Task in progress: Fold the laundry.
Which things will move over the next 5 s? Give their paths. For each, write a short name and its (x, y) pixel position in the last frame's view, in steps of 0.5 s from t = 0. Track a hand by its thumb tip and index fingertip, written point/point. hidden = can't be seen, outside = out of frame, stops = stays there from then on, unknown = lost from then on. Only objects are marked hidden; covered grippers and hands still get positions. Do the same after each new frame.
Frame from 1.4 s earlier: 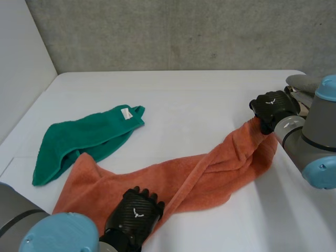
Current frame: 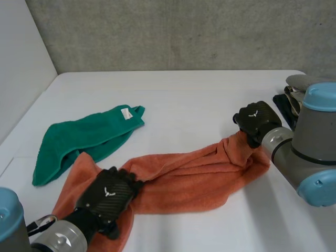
orange towel: (160, 184) (164, 168) (167, 153) (171, 152) (173, 155) (172, 156) (171, 156) (171, 156) (173, 144) (169, 131) (165, 132)
green towel with white tag: (87, 141) (87, 141) (87, 141) (87, 141) (87, 140) (76, 135) (29, 119) (29, 131) stops
left black-gloved robot hand: (114, 235)/(142, 184) (107, 189)/(124, 152) (99, 143)/(107, 119) (118, 152)/(131, 118) (126, 167)/(144, 123) (63, 149)/(75, 119) (36, 128)/(41, 103) (120, 193)/(135, 152) (128, 170)/(143, 138) (93, 136)/(99, 112) (78, 133)/(82, 106)
right black-gloved robot hand: (253, 144)/(237, 122) (258, 134)/(243, 112) (264, 123)/(249, 102) (267, 136)/(253, 115) (269, 151)/(255, 130) (266, 155)/(251, 132) (263, 155)/(247, 132) (264, 155)/(248, 131) (266, 154)/(250, 130) (279, 136)/(262, 115) (279, 130)/(263, 104)

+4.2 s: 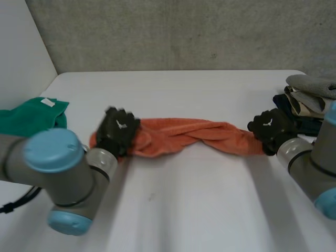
orange towel: (173, 138) (165, 127) (165, 135) (165, 142) (165, 144) (165, 144) (165, 144) (165, 143) (159, 138) (142, 120) (142, 70)
left black-gloved robot hand: (125, 152)/(138, 124) (72, 125)/(74, 104) (81, 138)/(88, 108) (90, 152)/(102, 112) (109, 154)/(114, 116) (84, 142)/(84, 113) (89, 144)/(88, 117) (100, 148)/(99, 122) (93, 129)/(93, 110) (97, 92)/(98, 70) (90, 55)/(89, 30)
right black-gloved robot hand: (268, 152)/(250, 129) (286, 125)/(270, 106) (275, 134)/(257, 103) (263, 142)/(245, 101) (254, 165)/(238, 122) (254, 168)/(237, 125) (254, 170)/(237, 127) (254, 171)/(237, 129) (257, 166)/(240, 124) (233, 164)/(215, 126) (230, 106)/(217, 71)

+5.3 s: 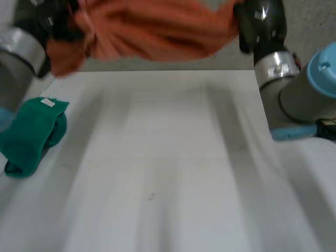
orange towel: (150, 29) (165, 151) (171, 151) (172, 152) (167, 151) (173, 85) (182, 84) (184, 139) (185, 139) (192, 137) (192, 137)
left black-gloved robot hand: (80, 36)/(76, 11) (101, 168)/(112, 139) (127, 163)/(132, 119) (126, 144)/(127, 108) (105, 142)/(107, 121) (91, 71)/(93, 54) (94, 87)/(97, 68) (107, 160)/(114, 136) (105, 160)/(111, 136) (98, 163)/(103, 136) (97, 162)/(102, 135)
right black-gloved robot hand: (245, 48)/(236, 13) (248, 157)/(231, 133) (247, 166)/(230, 142) (247, 171)/(229, 147) (249, 159)/(232, 136) (257, 94)/(243, 62) (262, 97)/(247, 60) (259, 145)/(241, 112) (259, 150)/(247, 132) (272, 142)/(259, 119) (269, 155)/(254, 131)

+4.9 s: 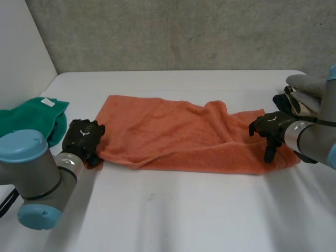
orange towel: (192, 137) (192, 137) (188, 137) (176, 133) (171, 130) (171, 98) (136, 98) (107, 94) (106, 95) (173, 119) (160, 56)
left black-gloved robot hand: (97, 162)/(102, 135) (96, 162)/(100, 134) (83, 138)/(93, 110) (73, 107)/(87, 77) (66, 119)/(77, 92) (61, 68)/(69, 43) (63, 76)/(70, 49) (53, 60)/(62, 33) (29, 34)/(39, 10) (56, 105)/(63, 86) outside
right black-gloved robot hand: (268, 160)/(251, 133) (273, 137)/(262, 120) (247, 148)/(229, 118) (221, 163)/(202, 132) (259, 127)/(246, 112) (275, 77)/(264, 52) (266, 100)/(252, 61) (212, 123)/(193, 81) (194, 97)/(183, 67) (257, 92)/(239, 72) (271, 21)/(260, 15)

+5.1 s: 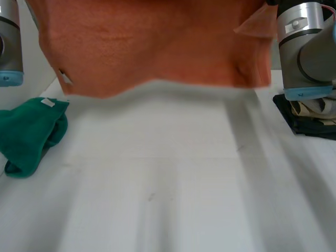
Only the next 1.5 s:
orange towel: (152, 39) (168, 105) (172, 143) (173, 174)
left black-gloved robot hand: outside (60, 125)/(65, 105) (52, 169)/(65, 147) (42, 223)/(65, 200)
right black-gloved robot hand: (271, 3)/(262, 0) (256, 117)/(244, 95) (284, 163)/(266, 140) (323, 192)/(298, 173)

